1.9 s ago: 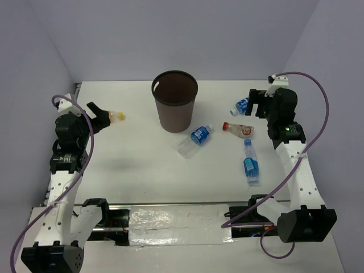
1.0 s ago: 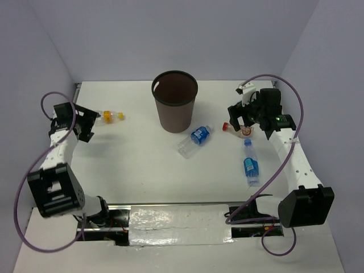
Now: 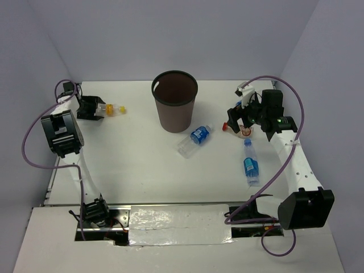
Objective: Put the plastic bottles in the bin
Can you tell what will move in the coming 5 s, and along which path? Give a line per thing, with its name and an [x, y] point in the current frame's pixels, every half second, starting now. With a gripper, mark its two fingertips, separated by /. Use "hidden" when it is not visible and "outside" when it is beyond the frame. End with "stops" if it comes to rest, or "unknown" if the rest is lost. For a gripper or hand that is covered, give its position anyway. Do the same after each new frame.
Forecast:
small bottle with yellow cap: [110, 110] [132, 108] [163, 94] [188, 95] hidden hidden hidden hidden hidden hidden hidden
small bottle with red cap: [239, 130] [239, 130] [239, 130] [239, 130] [239, 130] [239, 129] [237, 127] [206, 77] [184, 91] hidden hidden
brown bin: [175, 101] [176, 100] [180, 100] stops
robot's left gripper: [103, 117]/[105, 105] [127, 94]/[134, 84] [151, 56]/[162, 53] [173, 73]/[191, 74] [151, 71]/[171, 72] [130, 121]/[149, 119] [144, 128]/[159, 128] [160, 140]/[174, 144] [174, 144]/[189, 152] [187, 134]/[201, 143] [187, 139]/[199, 147]
robot's right gripper: [228, 123]/[243, 111] [225, 124]/[239, 111] [224, 124]/[237, 112] [225, 124]/[240, 113] [233, 134]/[247, 123] [234, 138]/[242, 126] [234, 135]/[241, 125] [204, 83]/[211, 68] [176, 76]/[188, 65] [218, 77]/[232, 68] [238, 100]/[252, 90]

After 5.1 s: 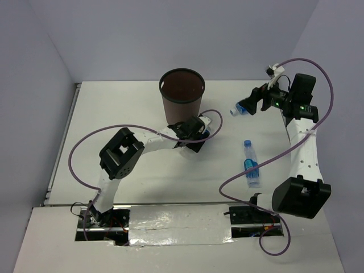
blue-label bottle with white cap: [197, 140] [205, 93] [181, 65] [185, 88] [186, 95] stops
tall bottle with blue cap: [251, 163] [251, 163] [251, 163] [251, 163] [252, 164] [244, 140] [208, 81] [179, 76] [175, 83] stops
robot's left gripper: [189, 141]/[199, 148] [201, 94]/[212, 101] [174, 62]/[188, 64] [174, 66]/[189, 68] [141, 75]/[160, 79] [129, 122]/[146, 120] [128, 122]/[144, 119] [127, 124]/[143, 120] [129, 125]/[144, 121] [132, 128]/[148, 124] [134, 130]/[149, 125]
robot's right gripper: [240, 102]/[254, 92] [244, 108]/[259, 99] [245, 126]/[258, 116] [246, 142]/[259, 133] [242, 164]/[257, 159] [247, 156]/[252, 154] [200, 76]/[204, 71] [169, 70]/[183, 61] [204, 57]/[221, 54] [233, 85]/[249, 93] [241, 98]/[255, 107]

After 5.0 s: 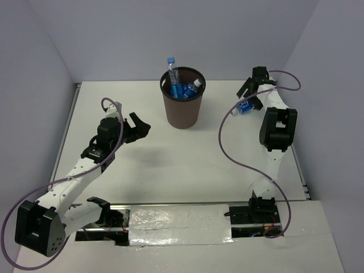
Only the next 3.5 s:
blue-label bottle with white cap: [250, 103] [252, 102] [217, 65] [190, 68] [186, 84] stops
robot's left gripper: [134, 130]/[149, 125] [134, 131]/[149, 126] [134, 130]/[149, 125] [131, 130]/[146, 126] [130, 131]/[145, 126] [128, 128]/[144, 124] [121, 120]/[138, 118] [119, 120]/[137, 118]
robot's right gripper: [241, 99]/[254, 108] [247, 103]/[253, 108] [215, 72]/[224, 72] [178, 66]/[187, 61] [176, 83]/[191, 71] [195, 70]/[213, 60] [231, 94]/[252, 89] [240, 108]/[263, 105]

